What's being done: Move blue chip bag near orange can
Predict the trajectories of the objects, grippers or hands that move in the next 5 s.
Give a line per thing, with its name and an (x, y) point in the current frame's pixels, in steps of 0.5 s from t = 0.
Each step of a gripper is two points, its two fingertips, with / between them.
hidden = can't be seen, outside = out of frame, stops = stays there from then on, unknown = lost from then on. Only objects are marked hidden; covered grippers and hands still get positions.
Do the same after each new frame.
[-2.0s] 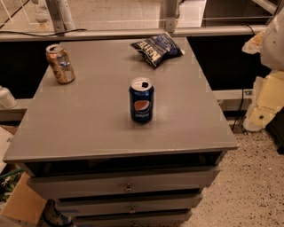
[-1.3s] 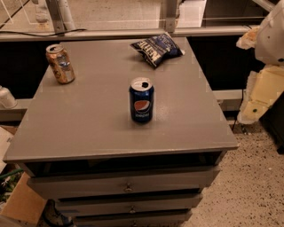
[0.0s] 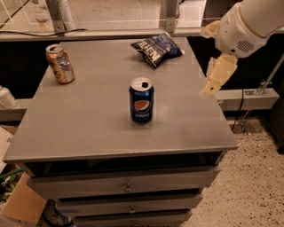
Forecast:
robot gripper: (202, 96)/(201, 34) (195, 92)/(197, 33) (185, 86)/(190, 31) (177, 82)/(186, 32) (171, 76)/(184, 30) (164, 70)/(182, 29) (153, 66)/(174, 31) (145, 63)/(165, 35) (147, 57)/(160, 39) (151, 52)/(157, 44) (153, 53)/(157, 47)

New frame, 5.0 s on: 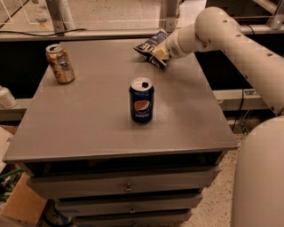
blue chip bag: (157, 49) (157, 48) (155, 44) (153, 53) (152, 56) (152, 56) (152, 56) (152, 56) (152, 56) (152, 56) (153, 58)
robot gripper: (153, 53)/(157, 47) (152, 49)/(156, 43) (149, 36)/(151, 31) (129, 28)/(130, 24) (126, 32)/(127, 24) (131, 43)/(134, 29) (136, 53)/(142, 34) (137, 60)/(145, 36) (138, 68)/(148, 37) (139, 72)/(149, 41) (141, 69)/(149, 47)

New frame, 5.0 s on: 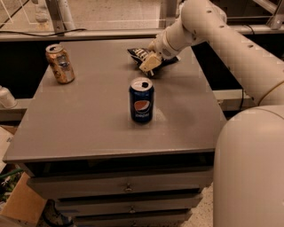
blue chip bag: (153, 58) (144, 49) (129, 43) (114, 42) (102, 51) (94, 62) (88, 70) (87, 72) stops
robot gripper: (141, 69)/(149, 47) (136, 54)/(141, 39) (124, 45)/(128, 32) (109, 44)/(113, 31) (99, 52)/(102, 39) (91, 63)/(94, 50) (86, 72)/(88, 58) (84, 77)/(85, 61) (83, 82)/(82, 61) (92, 86)/(89, 46) (110, 77)/(111, 31)

